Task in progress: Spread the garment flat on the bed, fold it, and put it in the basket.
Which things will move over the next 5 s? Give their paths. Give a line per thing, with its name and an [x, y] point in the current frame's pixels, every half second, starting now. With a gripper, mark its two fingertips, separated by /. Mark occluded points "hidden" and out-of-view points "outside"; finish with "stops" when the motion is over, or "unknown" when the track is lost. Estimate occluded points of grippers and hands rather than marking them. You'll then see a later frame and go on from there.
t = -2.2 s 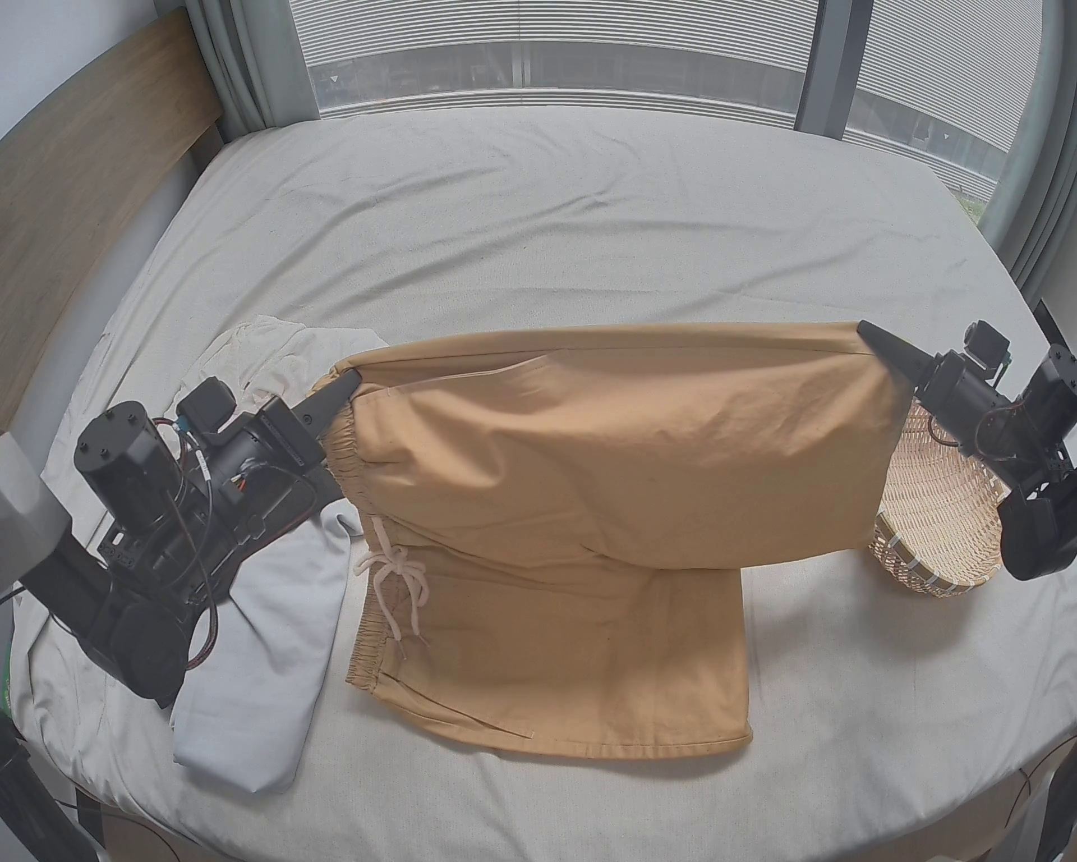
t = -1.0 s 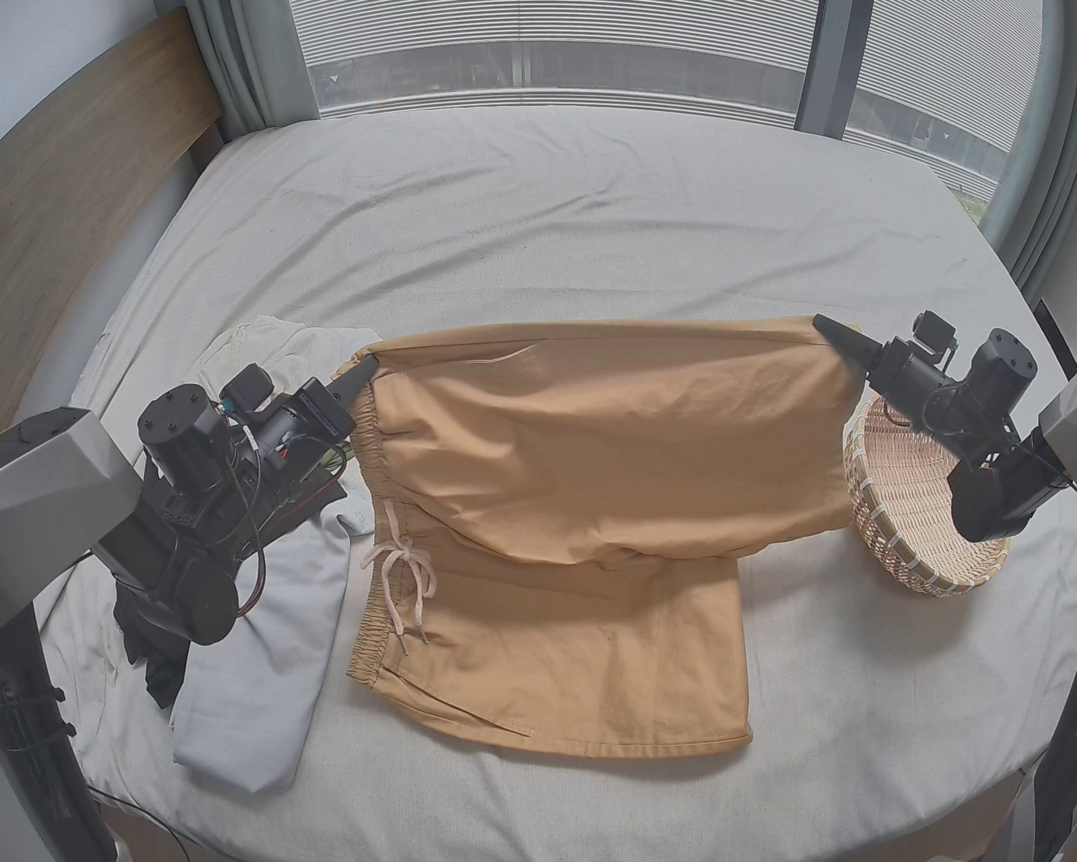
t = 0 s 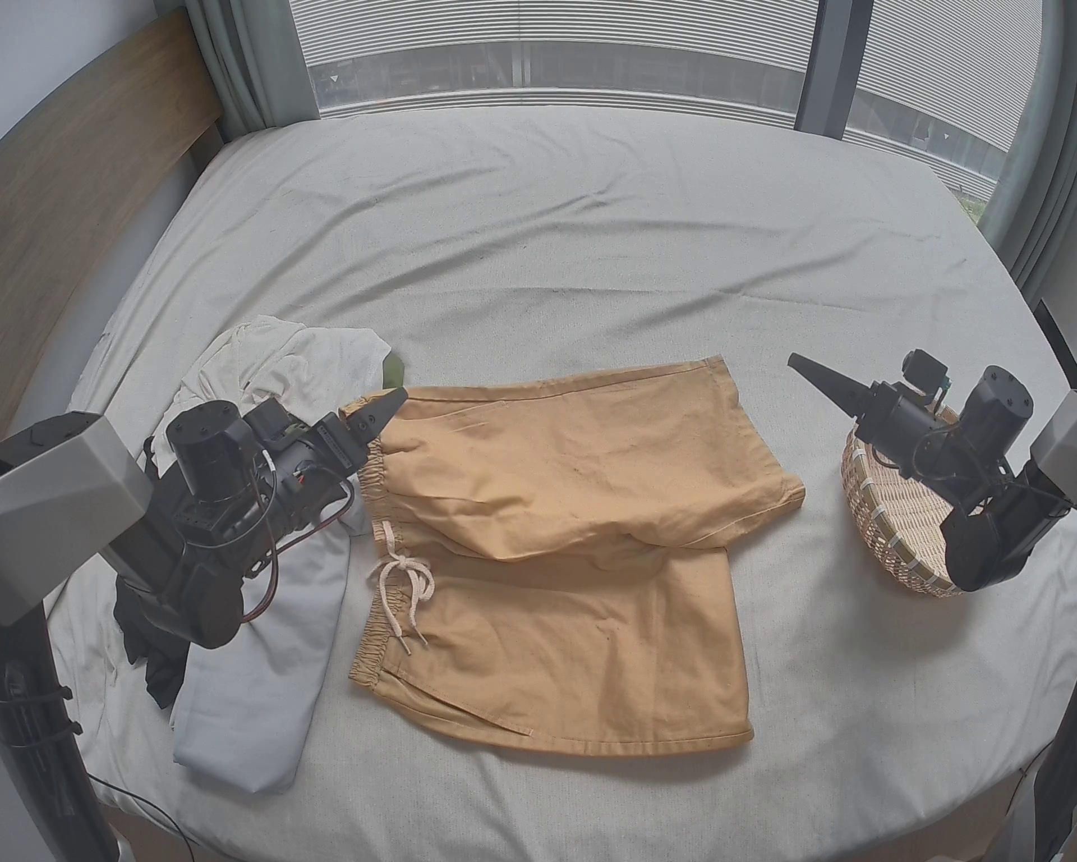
robot's left gripper: [351, 432]/[400, 398] [323, 466]/[372, 435] [311, 506]/[354, 494] [326, 531]/[380, 540] [327, 536]/[383, 548] [329, 540]/[385, 552] [333, 545]/[389, 558] [335, 548]/[391, 562] stops
robot's right gripper: [795, 361]/[811, 366] [789, 418]/[808, 417] [785, 509]/[812, 490] [767, 562]/[798, 538] [738, 602]/[771, 576] [719, 625]/[752, 600] [720, 627]/[735, 616] [732, 633]/[734, 631] [696, 639]/[697, 637] [644, 610]/[646, 608] [592, 593]/[594, 592]

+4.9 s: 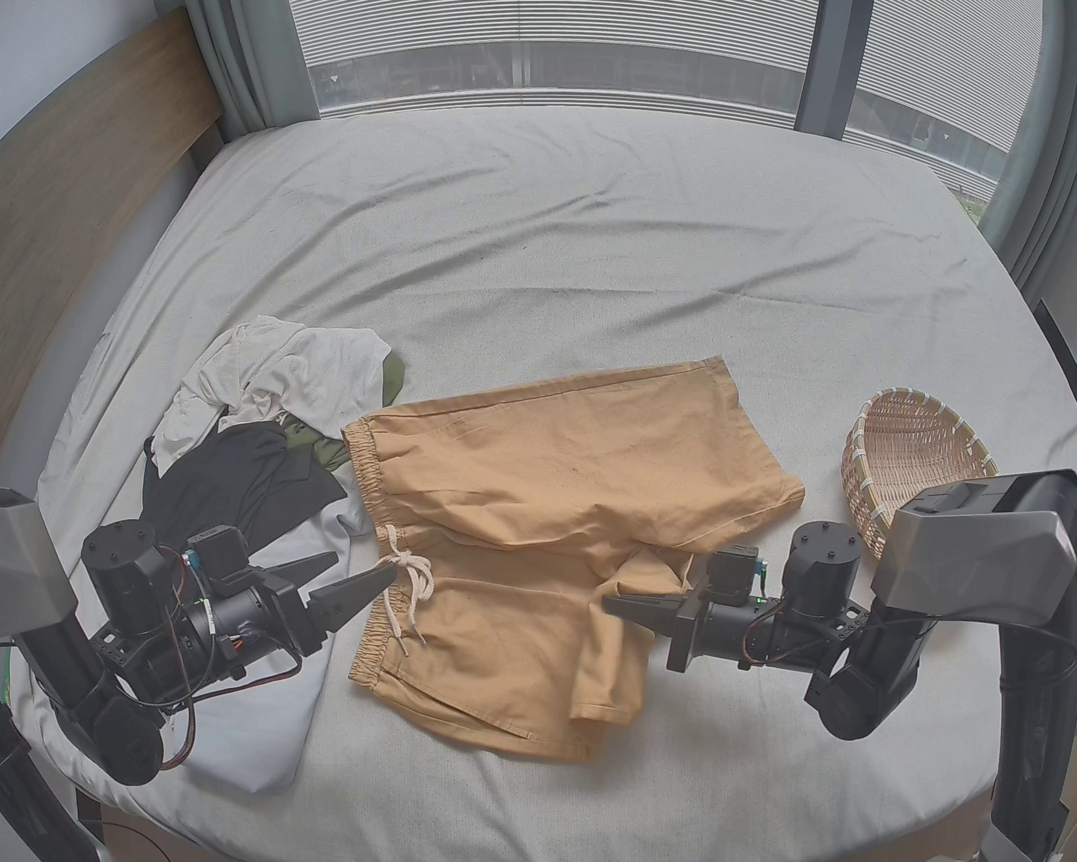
robot's right gripper: [602, 594]/[604, 592] [570, 595]/[572, 594] [557, 595]/[567, 587] [573, 591]/[625, 558] [657, 575]/[711, 551] [661, 606]/[713, 581] [614, 598]/[665, 573] [588, 598]/[637, 574] [576, 550]/[625, 529] [583, 565]/[633, 546] [603, 602]/[658, 576]

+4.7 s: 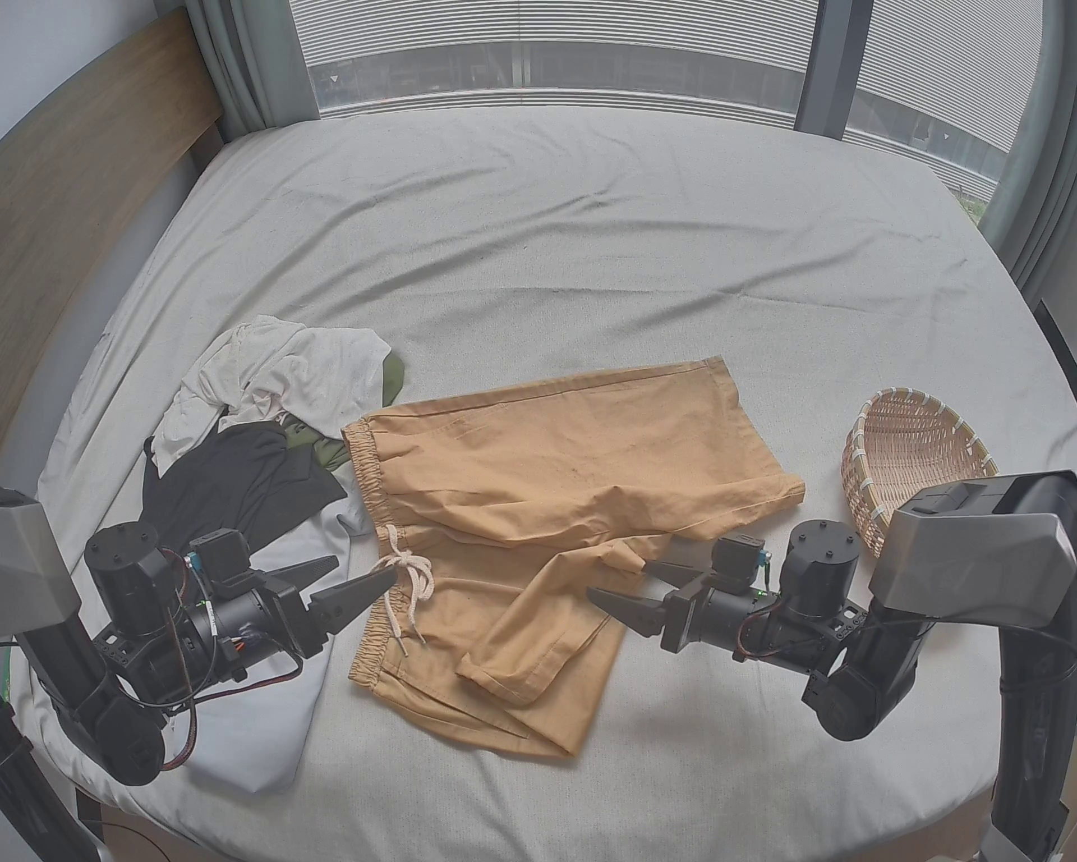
robot's right gripper: [593, 586]/[645, 561] [597, 594]/[652, 567] [580, 592]/[635, 563] [578, 594]/[633, 564] [584, 563]/[639, 536] [602, 577]/[642, 554] [622, 570]/[625, 569] [662, 589]/[665, 587] [641, 597]/[693, 569] [633, 608]/[685, 579] [656, 592]/[659, 590]

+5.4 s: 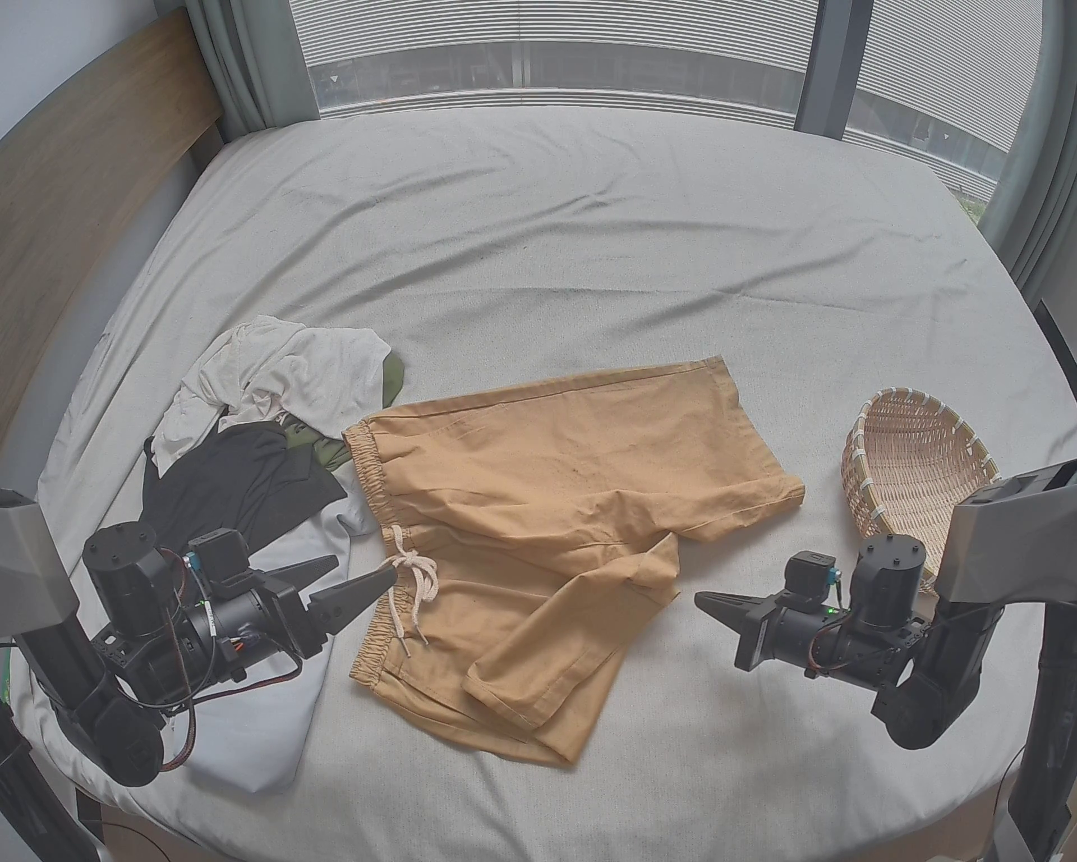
tan drawstring shorts: [549, 544] [549, 544] [550, 545] [551, 547] [561, 553] [571, 560] stops
robot's right gripper: [705, 593]/[708, 592] [666, 601]/[701, 582] [641, 596]/[662, 584] [666, 600]/[669, 598] [750, 582]/[753, 581] [799, 564]/[801, 563] [791, 543]/[793, 543] [776, 541]/[806, 539] [754, 586]/[801, 582] [728, 608]/[768, 608] [749, 625]/[780, 622]

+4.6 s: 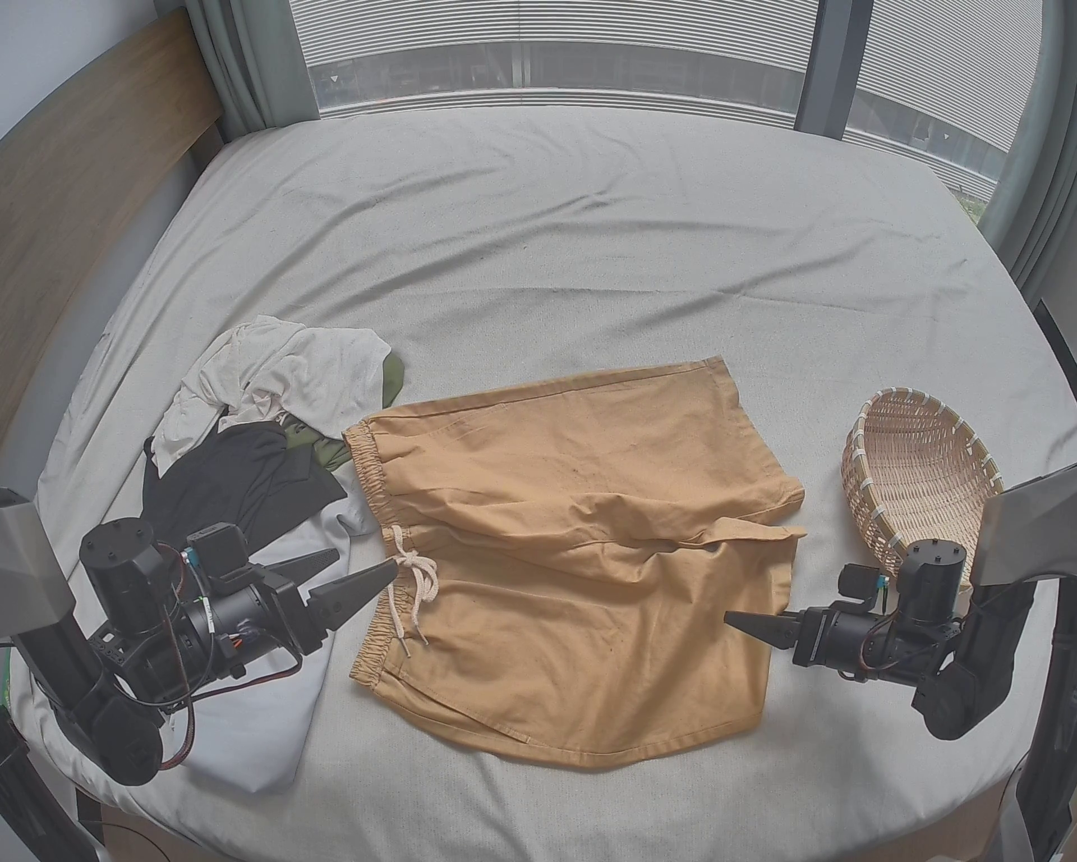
robot's left gripper: [336, 552]/[392, 566] [336, 550]/[392, 564] [335, 545]/[391, 560] [333, 544]/[389, 558] [333, 543]/[389, 558] [333, 543]/[389, 557] [329, 553]/[384, 564] [321, 636]/[375, 636] [335, 671]/[385, 659] [344, 673]/[395, 660] [372, 667]/[376, 666]
robot's right gripper: [729, 615]/[767, 613] [754, 621]/[783, 621] [780, 612]/[806, 610] [771, 647]/[810, 639] [743, 665]/[782, 656] [749, 685]/[785, 673] [801, 638]/[833, 632] [808, 626]/[842, 618] [798, 618]/[833, 610] stops

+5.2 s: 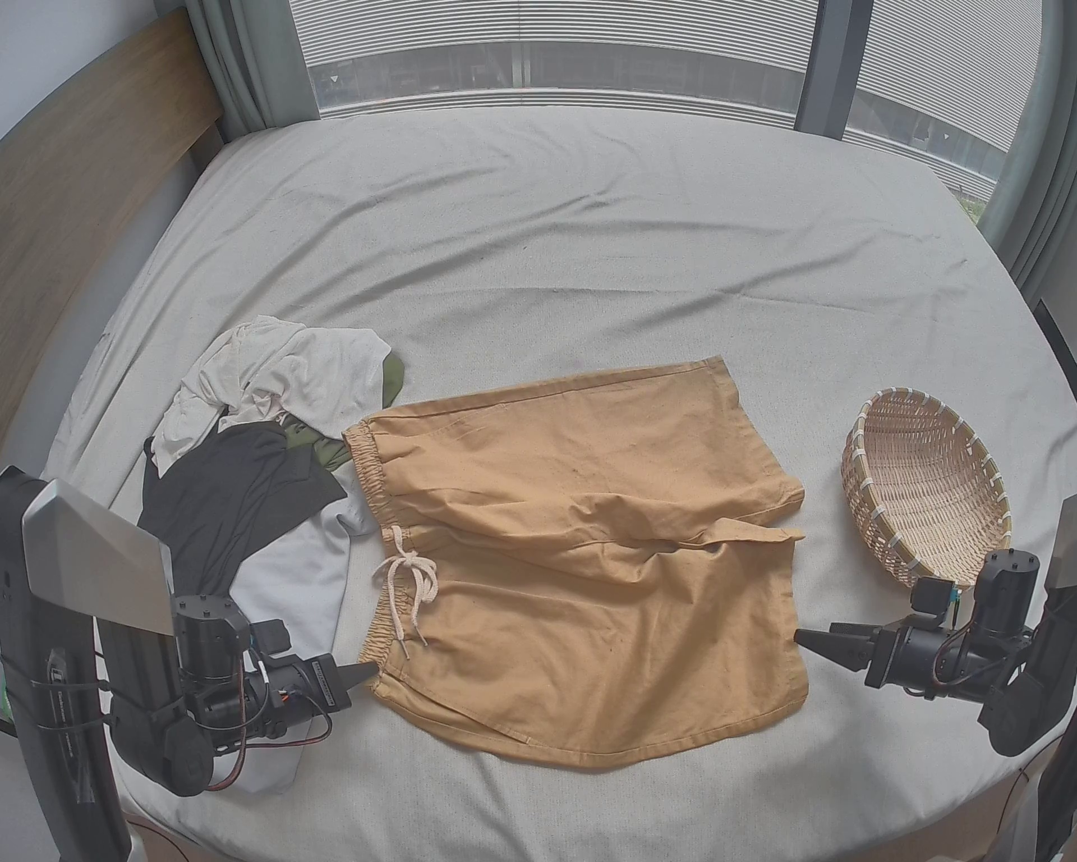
tan drawstring shorts: [579, 564] [579, 565] [579, 565] [579, 566] [582, 573] [586, 579] [589, 581] [591, 581] [589, 586] [589, 593] [588, 596]
robot's left gripper: [370, 669]/[374, 668] [372, 669]/[376, 668] [373, 669]/[377, 668] [367, 675]/[371, 674] [362, 698]/[366, 697] [362, 711]/[366, 711] [363, 716]/[367, 716] [364, 718]/[368, 718] [362, 717]/[366, 717] [341, 716]/[345, 716] [337, 731]/[341, 732]
robot's right gripper: [798, 635]/[833, 627] [775, 696]/[817, 684] [787, 695]/[791, 694] [796, 687]/[799, 686] [809, 703]/[812, 702] [813, 721]/[816, 720] [836, 711]/[839, 711] [829, 721]/[832, 720] [825, 741]/[828, 740] [829, 740]/[831, 739] [831, 752]/[834, 751]

